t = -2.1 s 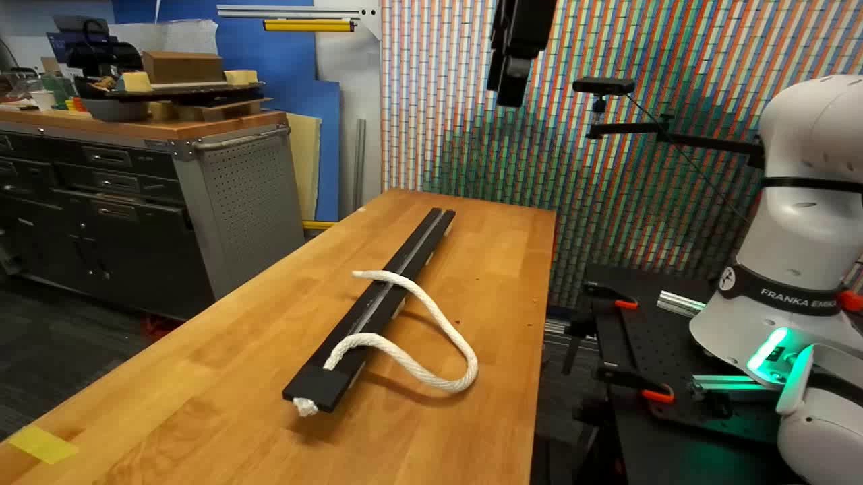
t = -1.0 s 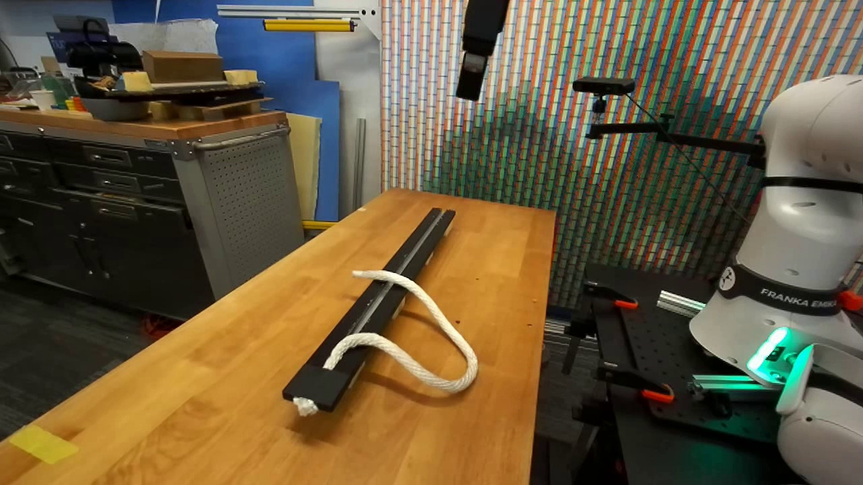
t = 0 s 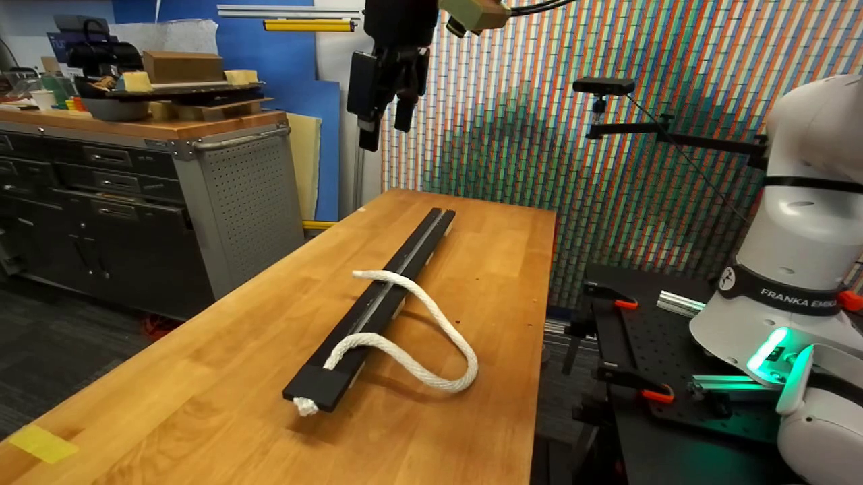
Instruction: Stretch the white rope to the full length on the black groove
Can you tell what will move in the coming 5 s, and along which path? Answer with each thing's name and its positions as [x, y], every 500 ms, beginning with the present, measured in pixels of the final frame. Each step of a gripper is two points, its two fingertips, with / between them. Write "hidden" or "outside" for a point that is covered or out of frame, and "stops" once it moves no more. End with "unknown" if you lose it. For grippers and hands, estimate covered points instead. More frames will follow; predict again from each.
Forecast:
gripper: [400, 129]/[369, 147] [403, 139]/[373, 158] [411, 196]/[385, 220] [403, 229]/[379, 256] [388, 239]/[363, 266] [373, 243]/[350, 271] [369, 244]/[346, 271] [371, 246]/[347, 272] [378, 256]/[356, 281] [375, 271]/[365, 282] [370, 274]/[367, 277]

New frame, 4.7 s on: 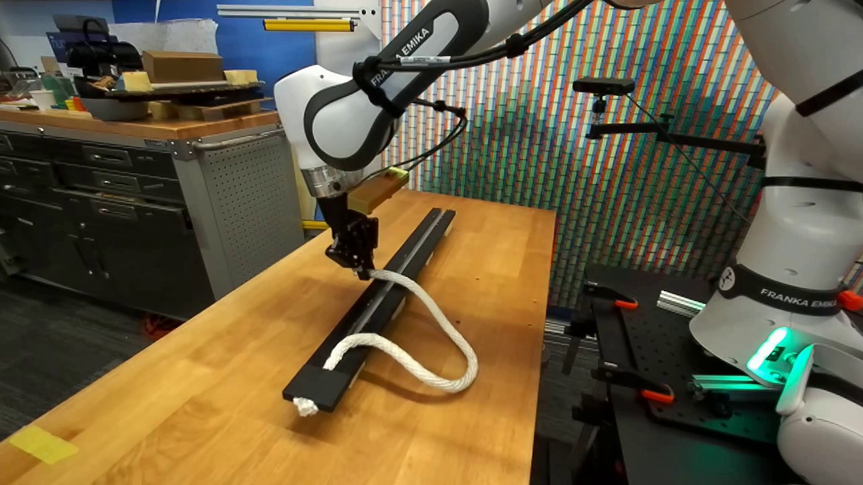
white rope: [403, 341] [403, 338] [403, 328] [402, 317] [397, 309] [395, 304] [395, 304] [391, 300] [385, 293] [379, 291] [375, 290]
gripper: [372, 273]/[366, 279] [370, 273]/[367, 276] [376, 252]/[373, 254] [395, 223]/[391, 225] [409, 208]/[405, 209] [408, 200]/[404, 201] [409, 201]/[405, 202] [406, 196]/[402, 197] [415, 181]/[411, 181] [429, 184]/[425, 184] [428, 185]/[424, 185]

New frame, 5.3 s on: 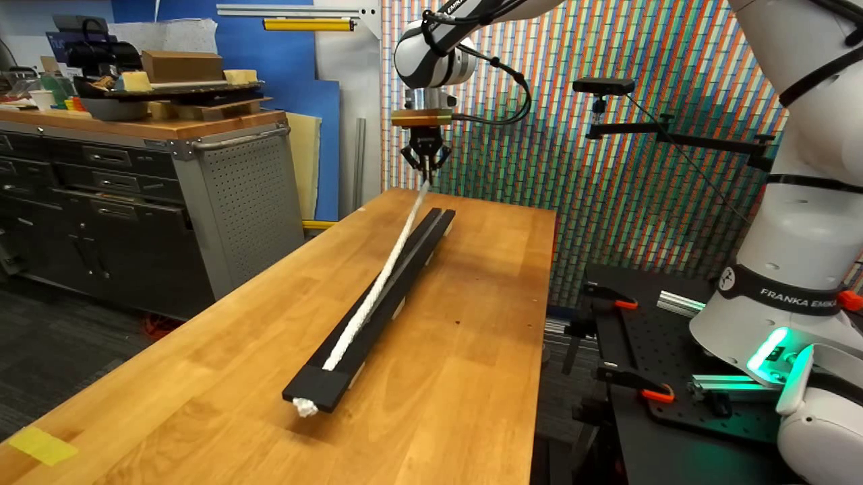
gripper: [431, 185]/[428, 185] [435, 188]/[431, 188] [442, 200]/[438, 201] [443, 206]/[439, 206] [441, 207]/[438, 207] [444, 210]/[441, 210] [442, 211]/[438, 211] [446, 210]/[437, 209] [455, 205]/[430, 201] [450, 193]/[420, 189] [445, 172]/[412, 171]

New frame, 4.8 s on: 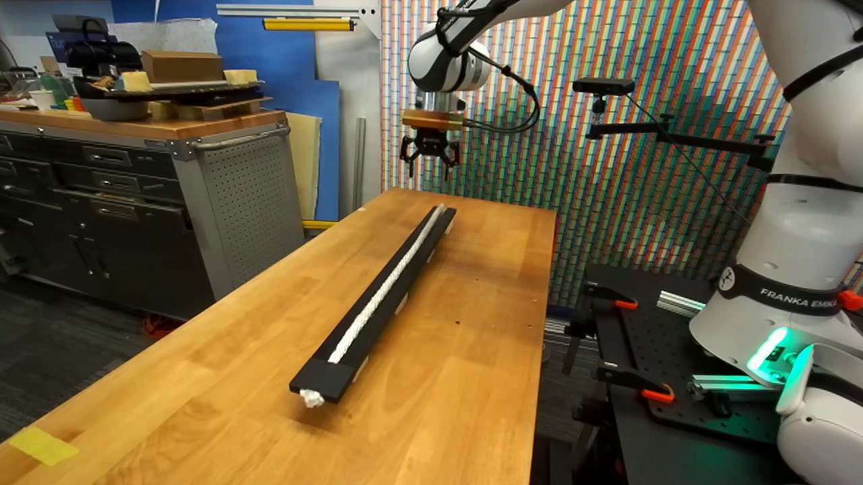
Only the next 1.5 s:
gripper: [446, 181]/[413, 178] [446, 165]/[412, 166] [450, 155]/[418, 161] [448, 151]/[418, 158]

